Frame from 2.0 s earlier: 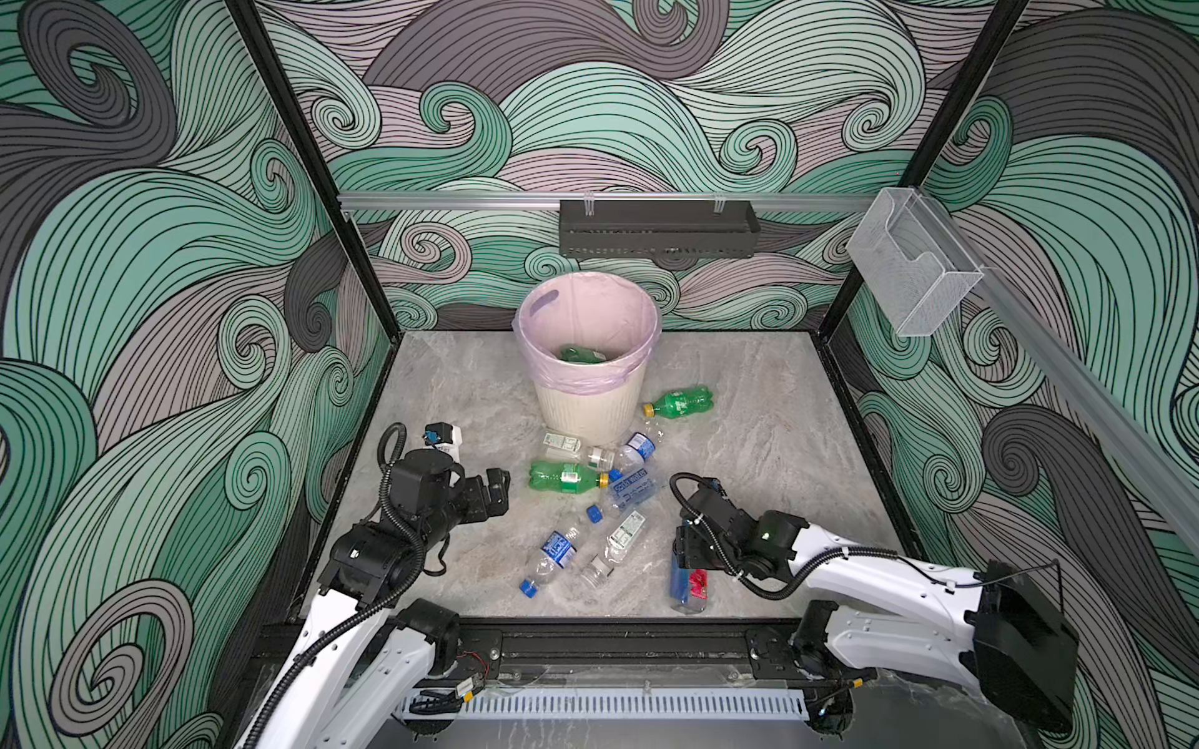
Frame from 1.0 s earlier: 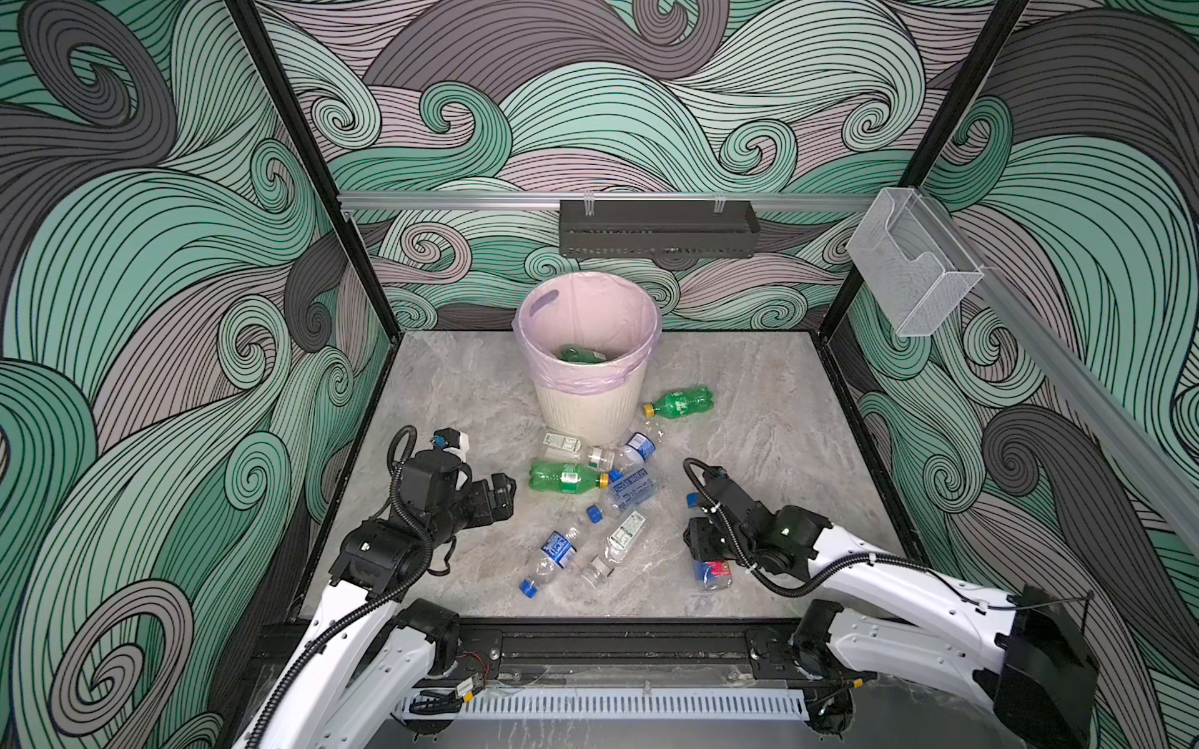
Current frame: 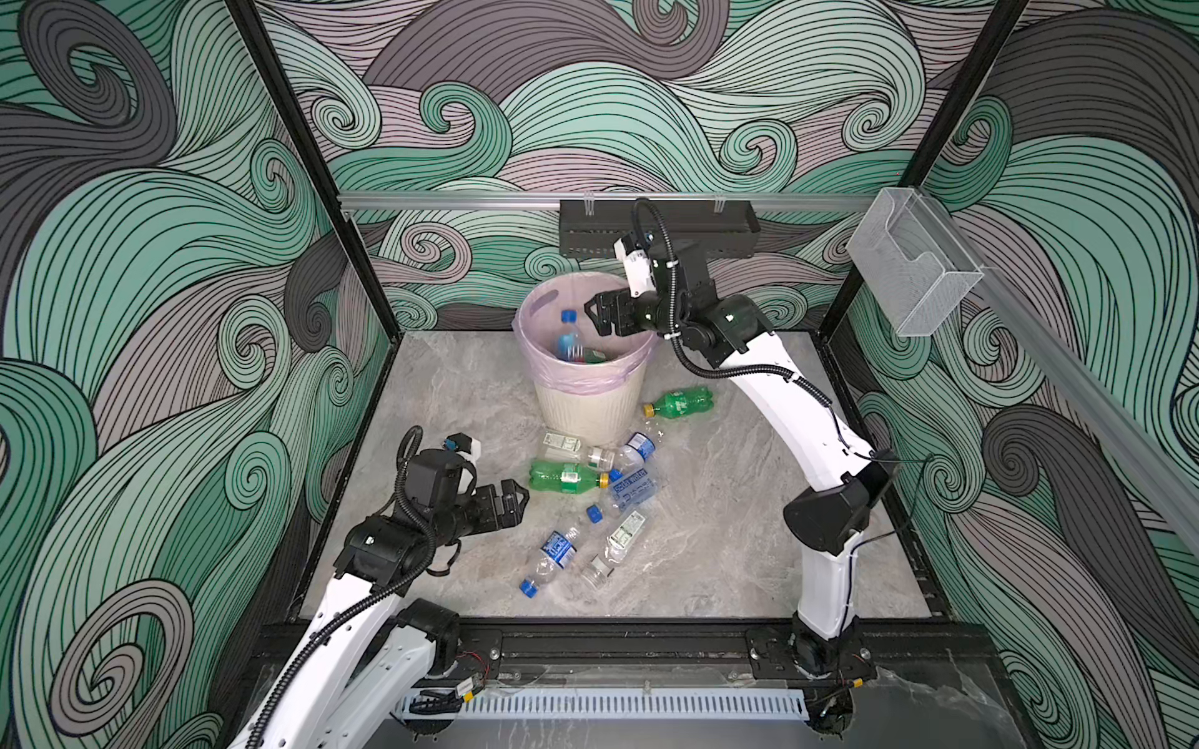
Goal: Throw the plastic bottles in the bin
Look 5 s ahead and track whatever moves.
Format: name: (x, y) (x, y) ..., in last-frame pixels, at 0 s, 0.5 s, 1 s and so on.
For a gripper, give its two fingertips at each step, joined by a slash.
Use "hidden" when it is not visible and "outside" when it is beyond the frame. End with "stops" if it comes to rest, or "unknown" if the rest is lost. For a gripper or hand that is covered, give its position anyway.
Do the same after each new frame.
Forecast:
clear bottle with blue label: (553, 556) (553, 556) (553, 556) (553, 556) (559, 563) (551, 552) (537, 519) (541, 491) hidden (558, 348) (558, 348)
left gripper: (523, 483)/(517, 521) (535, 488)/(528, 524) (562, 515)/(554, 547) (580, 527)/(571, 560) (583, 536)/(560, 563) (573, 539)/(541, 551) (556, 513)/(528, 523) (566, 452)/(543, 467) (587, 323)/(585, 359) (540, 383)/(538, 424) (522, 460)/(522, 498)
right gripper: (588, 301)/(599, 333) (648, 401)/(668, 439) (672, 456)/(687, 493) (681, 471)/(696, 508) (685, 477)/(700, 514) (689, 479)/(704, 517) (689, 480)/(704, 518) (685, 485)/(700, 522) (681, 490)/(697, 527) (656, 525)/(674, 557) (624, 530)/(637, 563)

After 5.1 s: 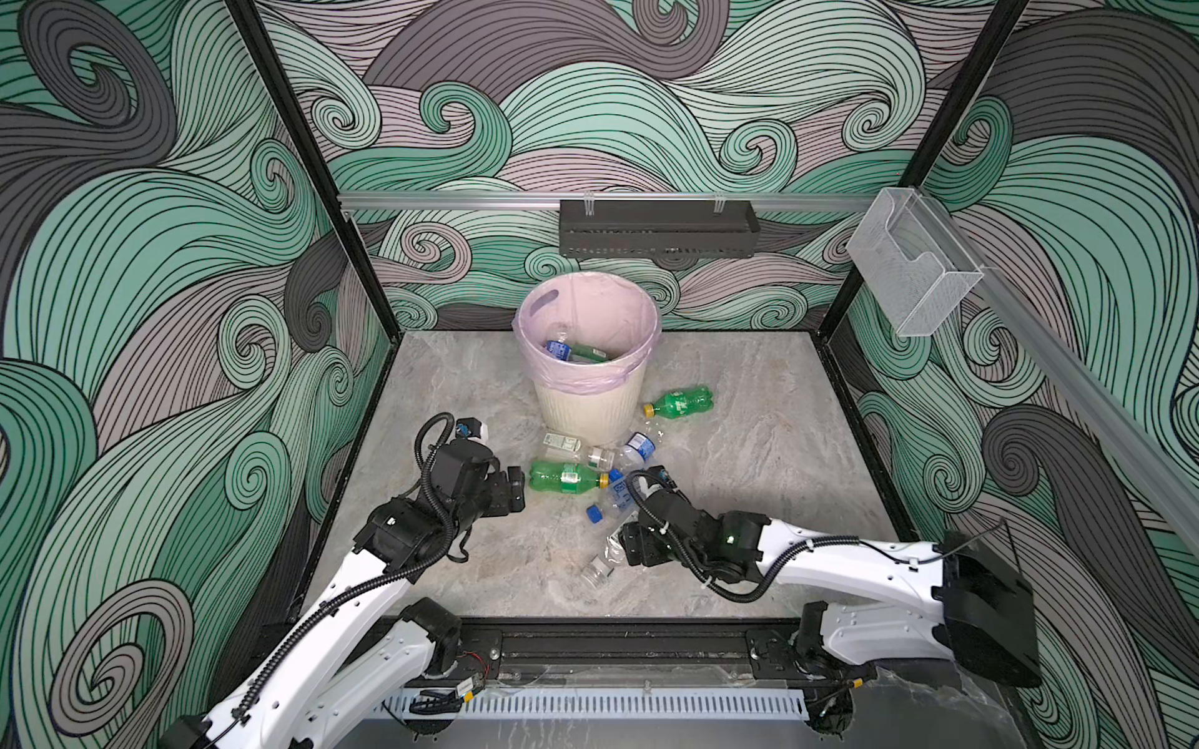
clear bottle with white label: (614, 547) (605, 543) (602, 541) (605, 540) (604, 533) (612, 533) (647, 541) (672, 542) (688, 533) (703, 520) (643, 381)
right gripper: (620, 530)/(631, 564) (598, 530)/(603, 564) (590, 526)/(596, 559) (590, 521)/(597, 555) (586, 524)/(595, 553) (597, 526)/(606, 554) (628, 531)/(638, 559) (652, 528)/(661, 558) (666, 519)/(677, 552) (683, 508)/(697, 545) (625, 361)/(642, 397)

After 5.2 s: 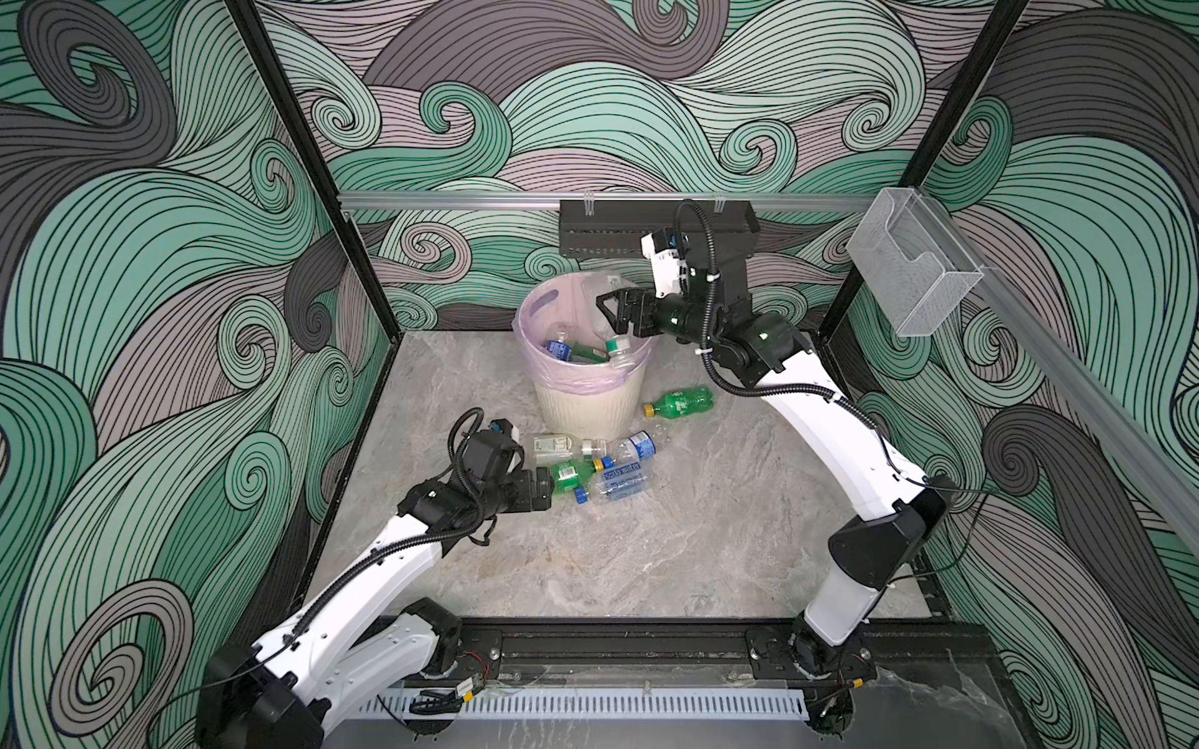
clear bottle with white label: (616, 322) (588, 348) stops
green bottle with yellow cap: (562, 477) (562, 477) (563, 478) (567, 482) (569, 487) (567, 492) (555, 486) (523, 460) (512, 331) (584, 281) (606, 334)
left gripper: (549, 470)/(547, 507) (561, 463)/(558, 500) (569, 461)/(563, 496) (579, 464)/(570, 496) (581, 471)/(568, 502) (579, 479)/(562, 509) (566, 482)/(549, 512) (532, 474)/(523, 509) (528, 353)/(521, 397) (571, 310)/(568, 353) (533, 397)/(527, 442)
right gripper: (599, 298)/(618, 333) (672, 391)/(694, 432) (686, 454)/(705, 492) (693, 471)/(710, 508) (696, 472)/(713, 510) (699, 473)/(715, 511) (699, 474)/(714, 511) (694, 474)/(710, 509) (688, 479)/(705, 515) (681, 486)/(698, 518) (677, 487)/(692, 517)

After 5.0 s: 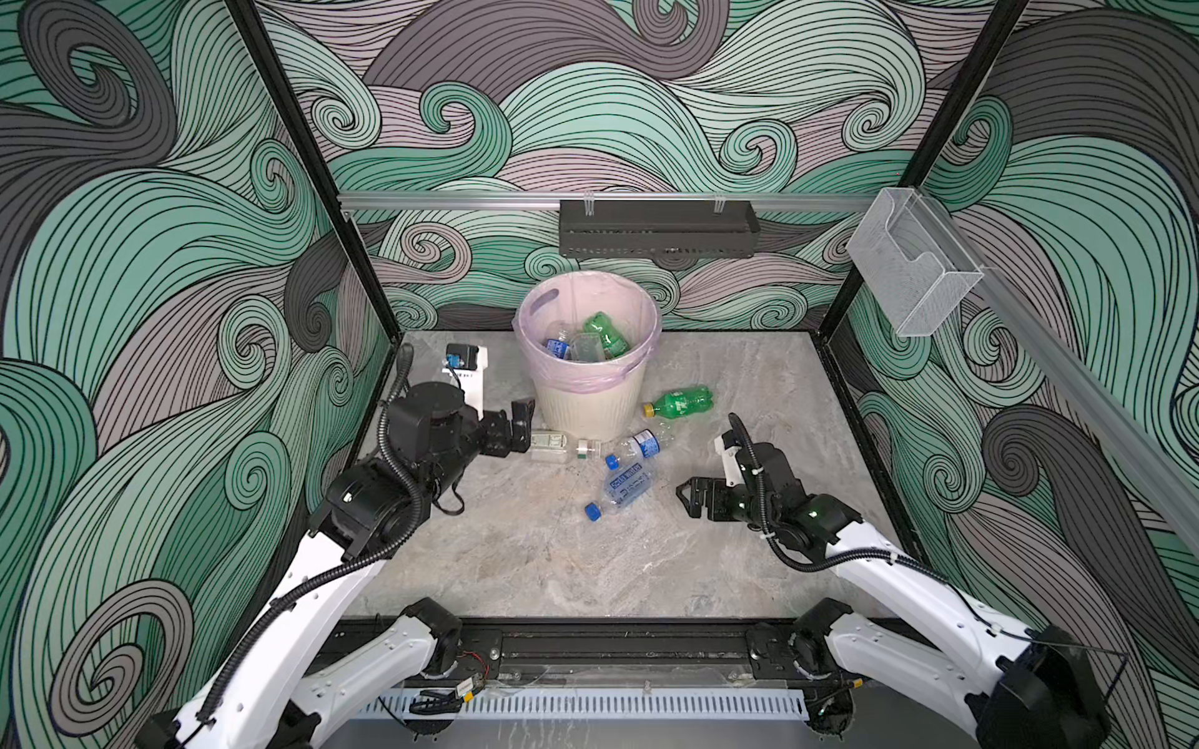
bluish bottle with blue cap: (620, 491) (620, 491) (621, 492) (630, 501) (648, 507) (660, 504) (661, 467) (624, 309) (566, 334) (571, 343) (571, 343)
left gripper: (530, 403)/(525, 448) (516, 458)/(513, 502) (509, 477)/(507, 519) (508, 479)/(506, 521) (511, 477)/(510, 518) (520, 474)/(519, 516) (527, 475)/(527, 516) (530, 474)/(528, 515) (535, 468)/(536, 507) (549, 446)/(554, 479) (558, 429)/(558, 460)
right gripper: (676, 487)/(691, 517) (639, 472)/(650, 500) (608, 468)/(619, 497) (613, 481)/(632, 508) (630, 493)/(644, 522) (643, 492)/(654, 523) (646, 456)/(659, 491) (607, 303)/(626, 345) (607, 339)/(624, 375) (669, 421)/(687, 460) (690, 453)/(705, 492)

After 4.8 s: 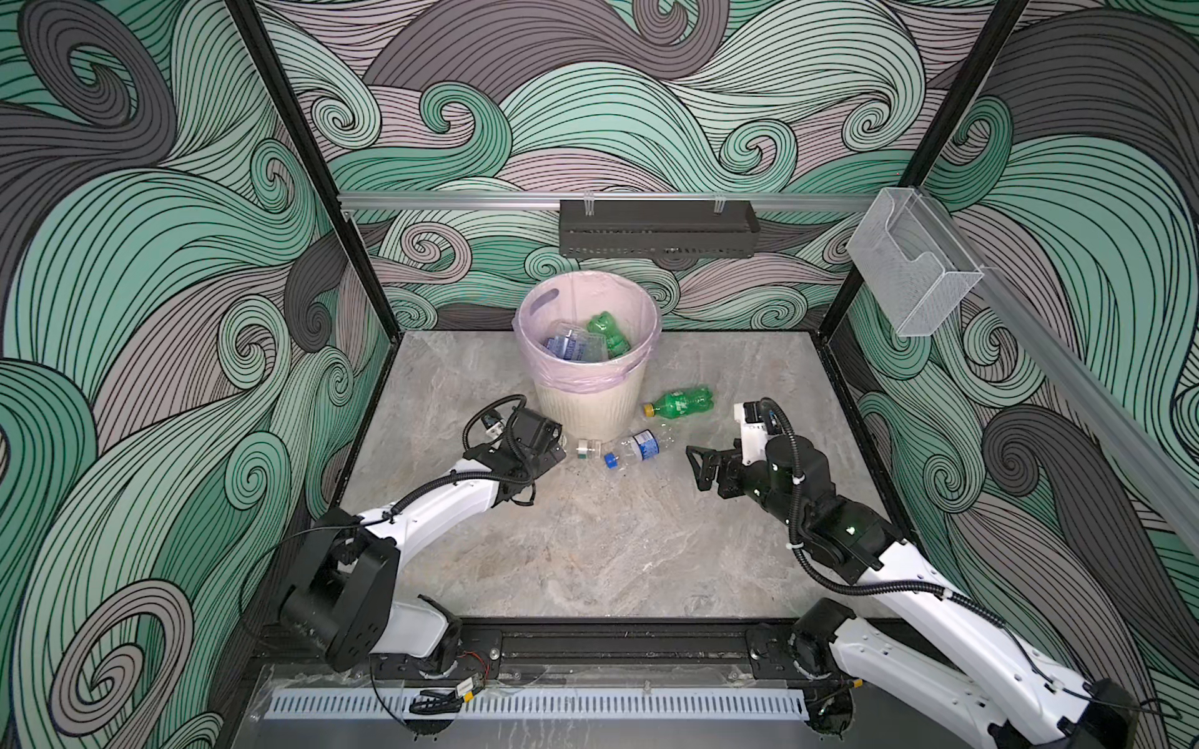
clear bottle with green neck band: (562, 446) (562, 446) (562, 449) (558, 464) (546, 486) (539, 506) (537, 521) (543, 521) (545, 520) (541, 516) (527, 500)
left gripper: (556, 431)/(560, 461) (561, 428)/(555, 459) (559, 430)/(550, 462) (546, 443)/(532, 471) (542, 461)/(521, 484) (541, 475)/(517, 498) (542, 488)/(514, 509) (543, 494)/(519, 519) (552, 500)/(526, 523) (554, 505)/(527, 523) (538, 491)/(520, 515)
right gripper: (688, 449)/(702, 489) (694, 457)/(709, 498) (694, 462)/(709, 501) (693, 466)/(707, 505) (692, 466)/(706, 506) (691, 466)/(706, 506) (689, 467)/(704, 506) (686, 468)/(701, 506) (684, 469)/(700, 507) stops

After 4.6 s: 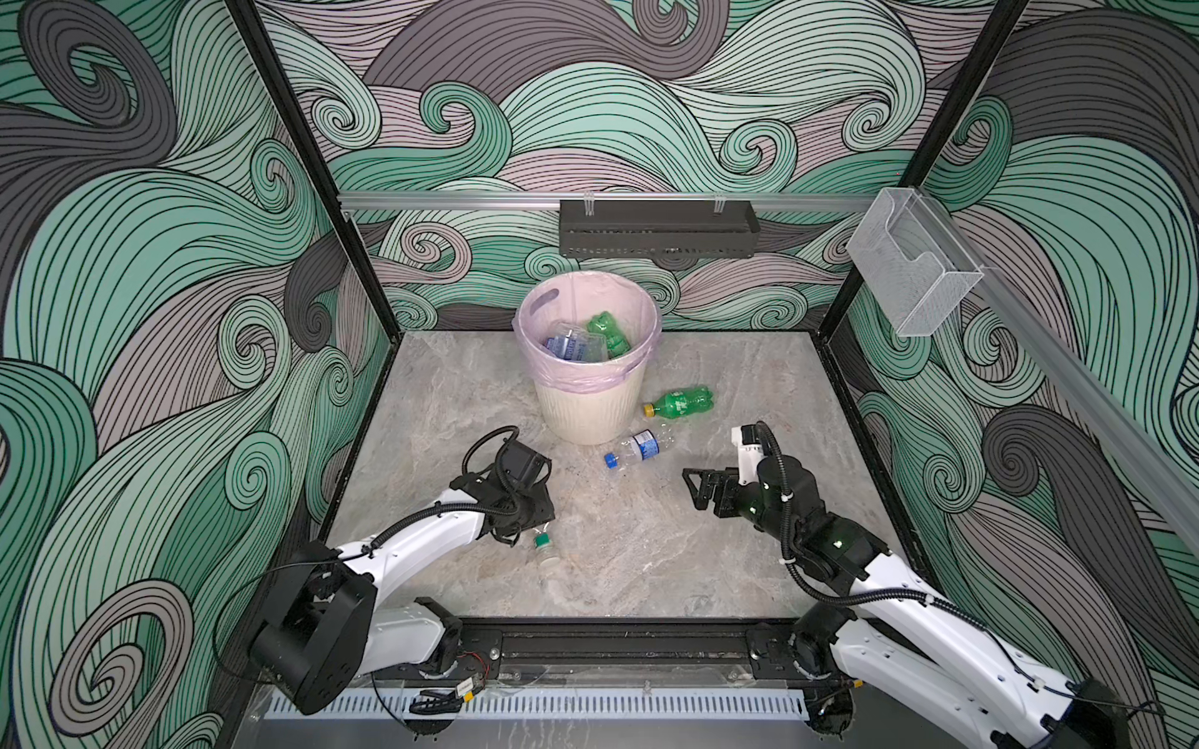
clear bottle with green neck band: (536, 513) (525, 496) (513, 479) (594, 303) (600, 315) stops
green bottle with yellow cap: (680, 403) (680, 403) (680, 403) (680, 403) (680, 403) (680, 403) (681, 403) (690, 408) (701, 424) (676, 388) (628, 314)
left gripper: (549, 506)/(523, 521) (536, 488)/(519, 513) (523, 470)/(515, 506) (592, 255)/(594, 300) (564, 364)/(561, 405) (508, 459)/(504, 504) (501, 466)/(498, 511) stops
right gripper: (682, 472)/(699, 509) (678, 477)/(695, 512) (674, 481)/(691, 515) (669, 483)/(686, 515) (686, 448)/(695, 480) (701, 384)/(693, 412) (685, 378)/(680, 407) (683, 388)/(683, 418) (690, 409)/(691, 437) (663, 373)/(672, 403) (614, 298)/(634, 332)

